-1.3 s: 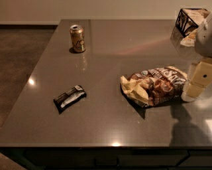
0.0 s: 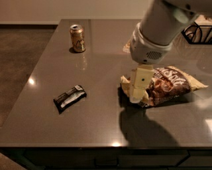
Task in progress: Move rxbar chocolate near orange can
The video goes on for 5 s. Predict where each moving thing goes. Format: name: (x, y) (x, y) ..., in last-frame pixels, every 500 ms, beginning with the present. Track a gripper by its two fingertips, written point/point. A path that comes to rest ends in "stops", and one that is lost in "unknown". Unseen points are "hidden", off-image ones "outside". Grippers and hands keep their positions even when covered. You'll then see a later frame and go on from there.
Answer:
black chocolate rxbar: (70, 99) (70, 99) (70, 99) (70, 99) (70, 99) (70, 100) (73, 93) (78, 83) (81, 71) (80, 59) (79, 54)
robot gripper: (134, 101)/(125, 50) (111, 103)/(101, 56) (93, 111)/(85, 65) (84, 116)/(77, 71) (78, 113)/(73, 81) (74, 106)/(72, 92) (75, 92)/(74, 88) (80, 82)/(79, 78) (82, 70)/(81, 66) (82, 59)/(81, 55) (80, 54)/(80, 50)

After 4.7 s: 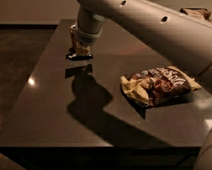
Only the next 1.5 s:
black chocolate rxbar: (79, 56) (80, 54) (84, 52) (88, 56)
robot gripper: (81, 56)/(80, 52) (82, 54)/(81, 50) (85, 52)/(84, 49) (86, 57)/(86, 51)

